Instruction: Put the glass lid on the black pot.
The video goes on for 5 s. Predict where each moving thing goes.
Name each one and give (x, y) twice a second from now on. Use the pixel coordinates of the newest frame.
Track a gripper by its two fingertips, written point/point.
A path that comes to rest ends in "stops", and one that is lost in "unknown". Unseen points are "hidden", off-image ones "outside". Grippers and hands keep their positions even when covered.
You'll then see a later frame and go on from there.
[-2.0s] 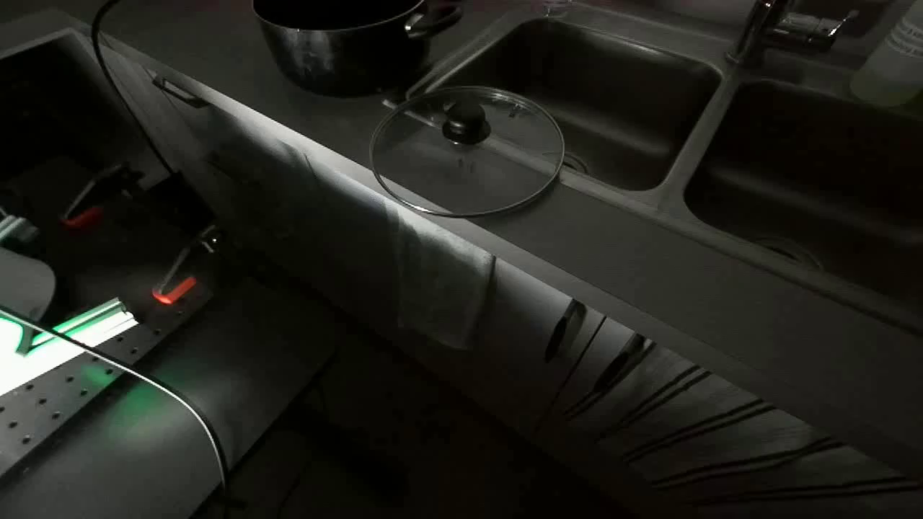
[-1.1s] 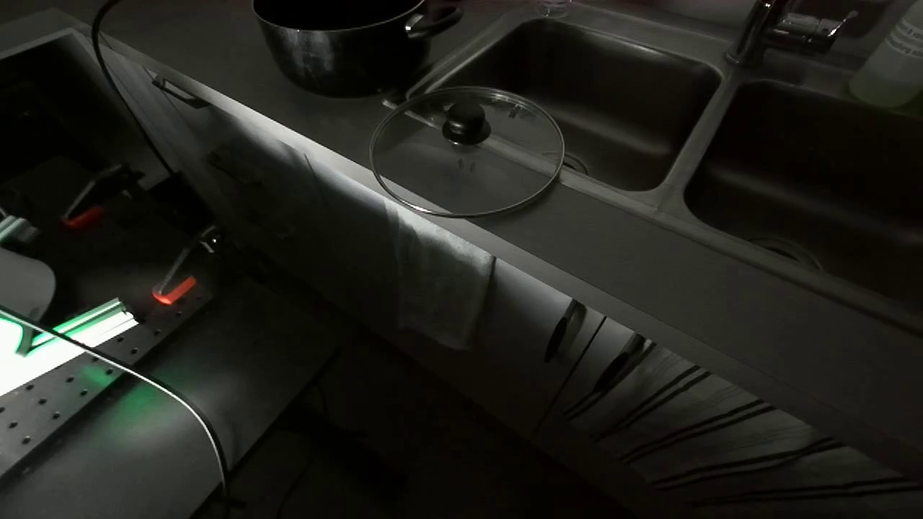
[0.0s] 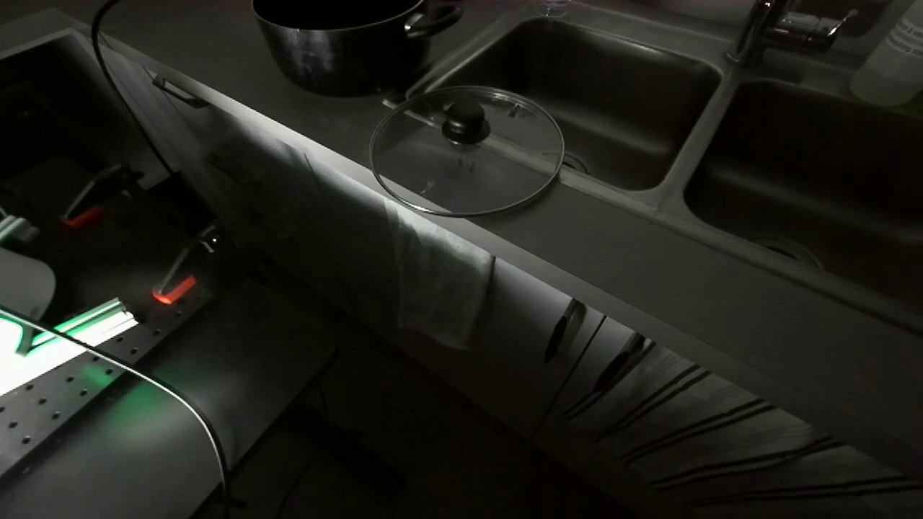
black robot gripper: outside outside outside outside outside (437, 24)/(476, 63) (454, 53)/(490, 93) (459, 79)/(494, 115) (455, 89)/(489, 123) (452, 100)/(485, 131) (451, 107)/(483, 136)

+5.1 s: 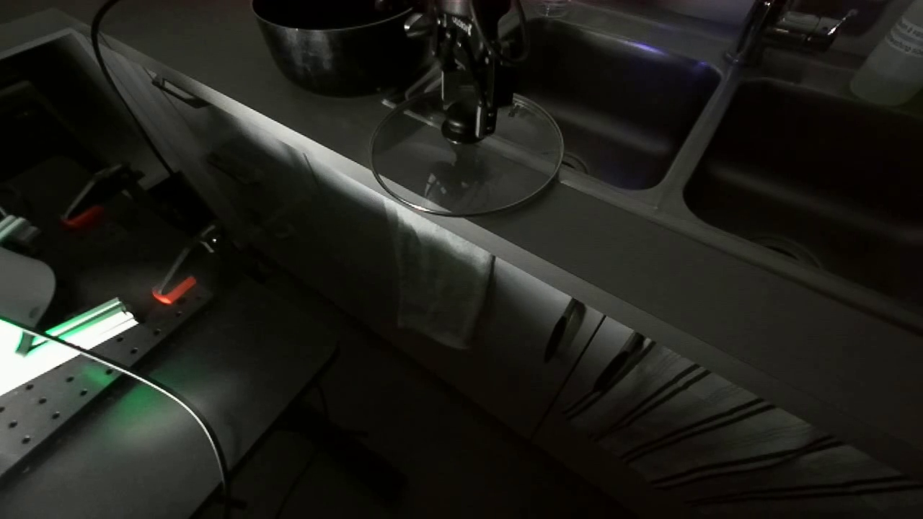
glass lid with black knob: (467, 150) (467, 147) (466, 144) (461, 121) (456, 97) (455, 77) (454, 58) (453, 43) hidden hidden hidden
black robot gripper: (451, 108)/(483, 137) (459, 117)/(477, 132) (457, 114)/(477, 130) (451, 88)/(472, 103) (445, 61)/(467, 77) (440, 39)/(461, 53) (435, 17)/(456, 29) (431, 0)/(451, 10) outside outside outside

